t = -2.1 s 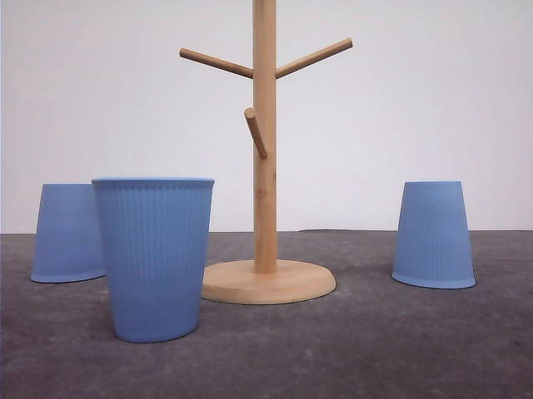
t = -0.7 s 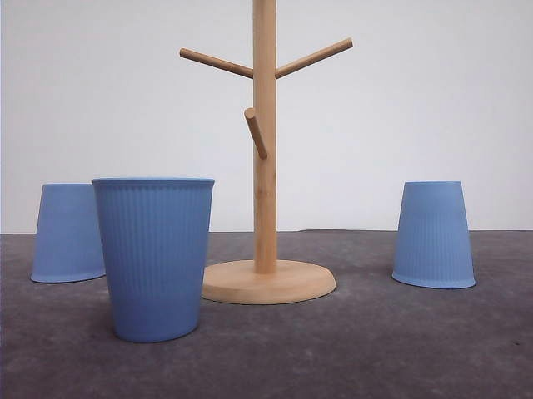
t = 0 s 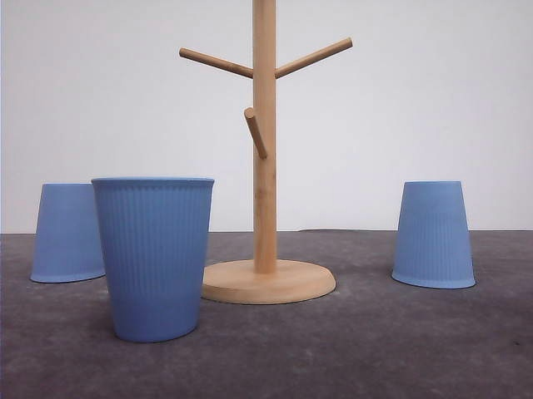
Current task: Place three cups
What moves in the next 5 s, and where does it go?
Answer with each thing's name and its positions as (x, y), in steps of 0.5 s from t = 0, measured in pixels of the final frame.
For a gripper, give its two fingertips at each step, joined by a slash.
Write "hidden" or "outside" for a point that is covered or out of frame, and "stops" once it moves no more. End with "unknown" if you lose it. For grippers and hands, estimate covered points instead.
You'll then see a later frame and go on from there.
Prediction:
blue ribbed cup: (71, 233) (71, 233) (71, 233) (71, 233) (71, 233) (69, 204) (63, 149) (77, 60) (141, 46) (190, 74) (193, 86)
robot's left gripper: outside outside (11, 140)/(69, 128) (45, 219)/(95, 211) (59, 227)/(96, 222) (64, 221)/(94, 215) (45, 127)/(74, 112) (74, 31)/outside (149, 61)/(163, 29) (175, 88)/(194, 40) (162, 104)/(187, 47)

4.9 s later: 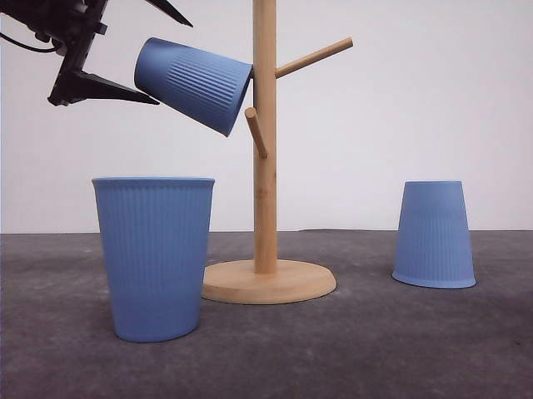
blue ribbed cup: (434, 235) (434, 235) (434, 235) (434, 235) (434, 235) (459, 166) (479, 69) (418, 40) (350, 67) (337, 79) (337, 76)
robot's left gripper: (171, 95)/(194, 39) (113, 73)/(142, 14) outside/(37, 37) outside/(17, 43) outside/(15, 46) outside/(14, 47) outside/(17, 43) stops
robot's right gripper: outside outside (526, 109)/outside (427, 149)/(475, 167) (406, 225)/(438, 233) (435, 142)/(464, 157) (476, 26)/(494, 58) (406, 4)/(413, 40) (347, 36)/(355, 72) (330, 41)/(342, 90) (376, 9)/(386, 59)

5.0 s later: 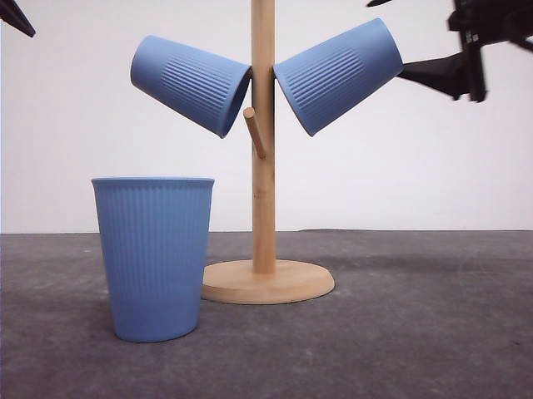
blue ribbed cup: (154, 257) (154, 257) (154, 257) (182, 214) (266, 107) (376, 22) (358, 28) (266, 36) (252, 69) (257, 110) (261, 150)
robot's left gripper: outside/(18, 42) outside/(44, 61) (93, 216)/(146, 172) (154, 238)/(154, 238) (253, 138)/(253, 138) (325, 48)/(330, 36) (243, 71)/outside outside outside outside outside
robot's right gripper: (376, 9)/(386, 59) (462, 42)/(494, 87) (512, 82)/outside (440, 73)/(472, 122) outside/(378, 69) (351, 11)/(367, 75) outside/(388, 68) outside/(269, 18) (179, 29)/(191, 81) (208, 113)/(216, 158) (218, 116)/(228, 175)

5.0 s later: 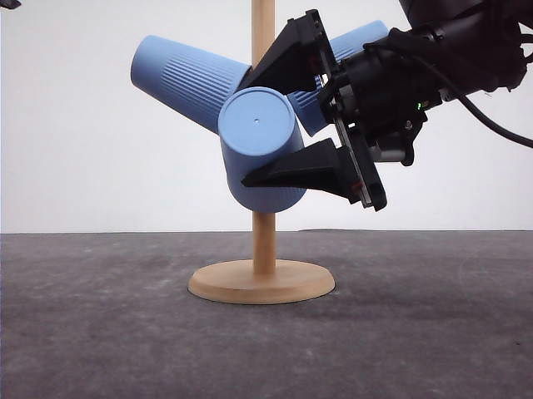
robot's right gripper: (218, 116)/(228, 175) (211, 104)/(223, 169) (254, 65)/(292, 142) (437, 73)/(508, 130) outside outside outside outside outside outside outside

